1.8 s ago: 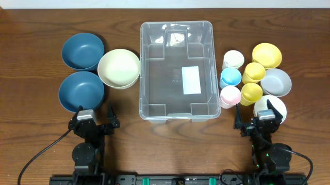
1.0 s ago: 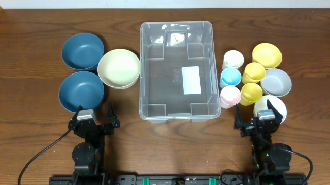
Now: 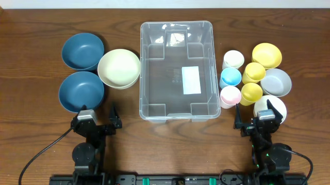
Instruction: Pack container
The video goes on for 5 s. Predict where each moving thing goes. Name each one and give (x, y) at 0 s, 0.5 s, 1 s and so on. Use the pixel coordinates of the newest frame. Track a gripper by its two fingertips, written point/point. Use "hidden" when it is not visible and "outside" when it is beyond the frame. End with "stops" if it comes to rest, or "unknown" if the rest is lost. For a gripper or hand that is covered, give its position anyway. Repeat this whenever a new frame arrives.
robot's left gripper: (86, 106)/(112, 102) (80, 106)/(107, 100) (65, 88)/(96, 78) (44, 109)/(66, 87) (48, 115)/(65, 93) (61, 119)/(75, 99) (66, 113)/(73, 104) (65, 110)/(71, 103) (65, 109)/(70, 102) (66, 109)/(71, 102) (70, 109)/(71, 108)

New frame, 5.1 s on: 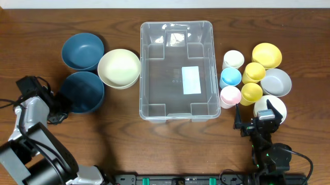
large blue bowl: (81, 92) (72, 83) (87, 58) (132, 46) (177, 43) (190, 47) (186, 51) (182, 57) (179, 61) stops
robot's left gripper: (70, 109)/(70, 108) (58, 100)/(58, 100) (72, 64)/(72, 64) (123, 46)/(124, 46) (159, 37)/(160, 37) (166, 46)/(166, 46) (165, 45)/(165, 45) (162, 45)/(168, 46) (157, 41)/(164, 41) (75, 63)/(96, 52) (92, 87)/(108, 72)

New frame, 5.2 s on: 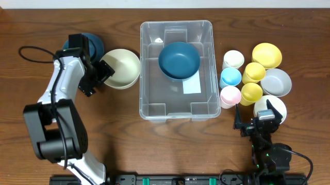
large cream bowl: (119, 69) (119, 69) (119, 71) (116, 72) (109, 68) (121, 56) (158, 44) (189, 46) (184, 53) (179, 59) (178, 59)
robot's left gripper: (95, 91)/(111, 76) (103, 87)/(107, 82) (105, 88)/(105, 87) (105, 92)/(105, 91) (93, 91)/(93, 91) (93, 66)/(94, 65) (148, 46)/(148, 46) (163, 46)/(163, 46) (162, 50)/(163, 50) (154, 54)/(167, 53) (99, 48)/(112, 41)

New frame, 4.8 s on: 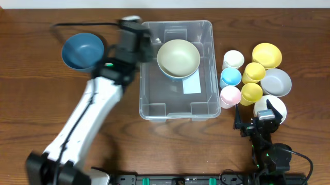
large blue bowl: (82, 52) (82, 52) (82, 52) (83, 52) (92, 53) (88, 47) (116, 45) (153, 45) (182, 46) (180, 54) (179, 57)
robot's left gripper: (132, 45)/(146, 42) (69, 64)/(84, 49) (71, 78)/(81, 61) (75, 76)/(83, 59) (81, 70)/(82, 69) (79, 67)/(79, 66) (77, 43)/(78, 43) (144, 48)/(144, 48) (158, 53)/(160, 52) (155, 59)/(166, 56) (171, 79)/(172, 79)

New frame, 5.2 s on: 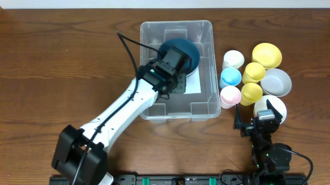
robot's left gripper: (176, 83)/(176, 83) (177, 82)/(177, 82) (176, 79)/(176, 79) (175, 78)/(175, 78) (174, 75)/(174, 75) (159, 62)/(161, 62) (79, 51)/(105, 42) (55, 57)/(80, 45) stops

